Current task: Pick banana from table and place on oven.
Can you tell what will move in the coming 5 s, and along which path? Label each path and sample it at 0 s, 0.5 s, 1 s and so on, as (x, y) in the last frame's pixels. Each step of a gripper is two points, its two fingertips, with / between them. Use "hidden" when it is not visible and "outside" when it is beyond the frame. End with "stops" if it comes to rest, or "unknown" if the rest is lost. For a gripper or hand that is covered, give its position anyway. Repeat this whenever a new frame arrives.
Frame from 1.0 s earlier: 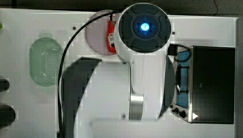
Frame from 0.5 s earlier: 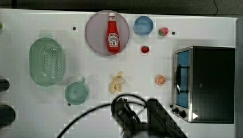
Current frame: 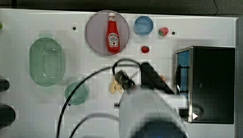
peeled yellow toy banana: (117, 83) (117, 83) hidden hidden hidden hidden hidden (132, 78) (157, 86) (201, 89) (224, 91)
gripper: (143, 101)/(125, 79) (130, 89)/(117, 76) (127, 87)/(115, 75) (123, 90)/(112, 79) (118, 90)/(112, 84) (119, 90)/(115, 86) (124, 82)/(119, 77) (132, 93)/(125, 85) (162, 93)/(155, 84) (215, 97)/(208, 90) (240, 103)/(231, 98)

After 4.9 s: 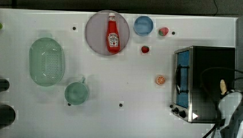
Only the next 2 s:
peeled yellow toy banana: (224, 94) (227, 81) (216, 81) (218, 80) hidden
gripper: (233, 104)/(226, 99) (242, 93)/(227, 85) (237, 92)/(215, 83) (222, 100)/(198, 85) (167, 90)/(144, 68)

